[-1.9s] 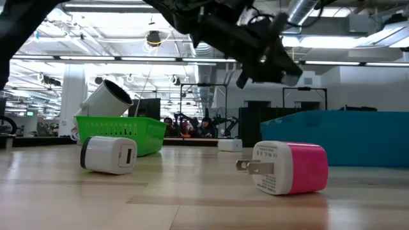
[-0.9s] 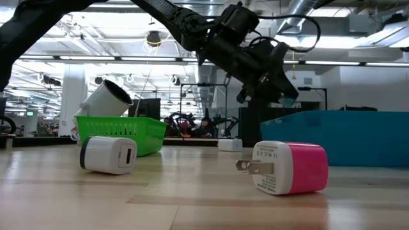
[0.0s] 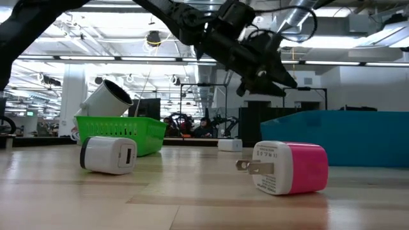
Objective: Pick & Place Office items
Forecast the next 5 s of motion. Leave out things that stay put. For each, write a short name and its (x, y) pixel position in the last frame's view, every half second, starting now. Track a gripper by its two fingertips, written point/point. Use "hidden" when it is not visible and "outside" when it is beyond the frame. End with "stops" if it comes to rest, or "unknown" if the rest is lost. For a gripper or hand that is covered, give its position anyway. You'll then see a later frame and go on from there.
white charger with black band: (109, 155) (109, 155) (109, 155) (109, 155) (102, 156) (136, 122) (211, 27) (273, 53) (299, 82) (298, 100) hidden
robot's left gripper: (287, 95)/(297, 87) (207, 55)/(202, 43) (128, 46)/(85, 20) (128, 133)/(71, 128) (134, 163)/(90, 168) (132, 156)/(114, 155) (218, 33)/(218, 24) (280, 58)/(285, 50) (311, 83)/(317, 77) (302, 103)/(308, 98) (295, 112)/(305, 104)
robot's right gripper: outside/(312, 8) outside/(313, 5) outside outside outside outside outside outside outside stops

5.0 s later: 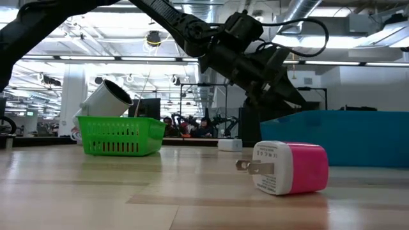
pink and white charger: (288, 167) (288, 167) (288, 167) (288, 167) (288, 167) (288, 167) (285, 165) (279, 162) (281, 143) (280, 93) (284, 82)
robot's left gripper: (295, 112)/(305, 104) (282, 66)/(286, 52) (197, 48)/(189, 26) (234, 22)/outside (280, 128)/(311, 121) (284, 131)/(319, 122) (270, 157)/(302, 154) (264, 176)/(289, 175) (277, 153)/(294, 150) (282, 66)/(291, 57) (279, 94)/(285, 89)

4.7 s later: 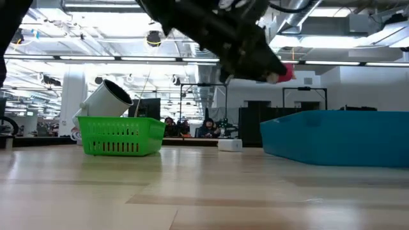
pink and white charger: (279, 73) (287, 89) (294, 104) hidden hidden hidden hidden hidden hidden hidden hidden
white charger: (230, 145) (230, 145) (230, 145) (230, 145) (230, 145) (230, 145) (230, 145) (229, 145) (224, 145) (215, 146) (214, 147)
robot's left gripper: (277, 81)/(284, 75) (294, 99)/(300, 94) (295, 112)/(302, 108) (293, 111)/(304, 104) (240, 95)/(241, 93) (219, 105)/(217, 103) (235, 129)/(233, 127) (238, 137)/(236, 137) (234, 141)/(235, 140) (227, 137)/(227, 131) (220, 122)/(205, 124)

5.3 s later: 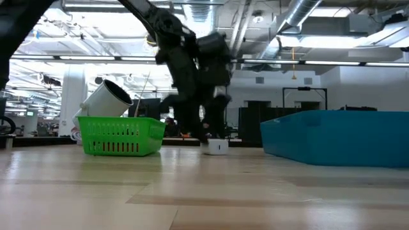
white charger: (214, 147) (215, 147) (215, 137) (235, 112) (278, 75) (300, 82) (291, 98) hidden hidden hidden hidden
robot's left gripper: (223, 138)/(207, 143) (223, 152)/(210, 157) (218, 149)/(211, 151) (232, 103)/(228, 103) (282, 71)/(287, 60) (305, 92)/(313, 84) (296, 100)/(309, 88) (265, 56)/(273, 42) (180, 22)/(180, 6) (145, 12)/outside (129, 12)/outside

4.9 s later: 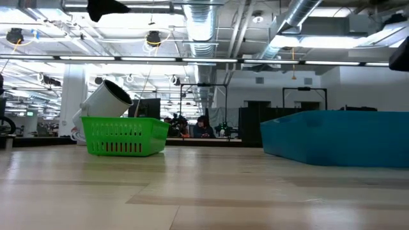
white charger: hidden hidden hidden (401, 148) (347, 61) hidden hidden hidden hidden hidden hidden
robot's left gripper: (132, 10)/outside (126, 7)/outside (121, 15)/outside (119, 30)/(116, 10) (130, 55)/(128, 33) (131, 56)/(129, 36) (132, 55)/(130, 36) (120, 49)/(115, 32) (113, 67)/(108, 58) (110, 75)/(104, 69) (109, 79)/(105, 73)
robot's right gripper: outside outside outside outside/(390, 158) (324, 80)/(329, 83) (317, 131)/(325, 134) (301, 127)/(313, 133) (303, 108)/(315, 119) (296, 101)/(308, 111) (294, 95)/(304, 105) (279, 61)/(286, 79)

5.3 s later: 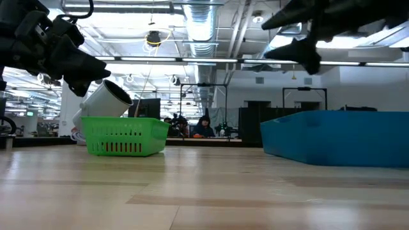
robot's right gripper: (265, 31)/(266, 56) (266, 20)/(256, 45) (326, 17)/(304, 38) (354, 26)/(327, 46) (350, 35)/(327, 52) stops

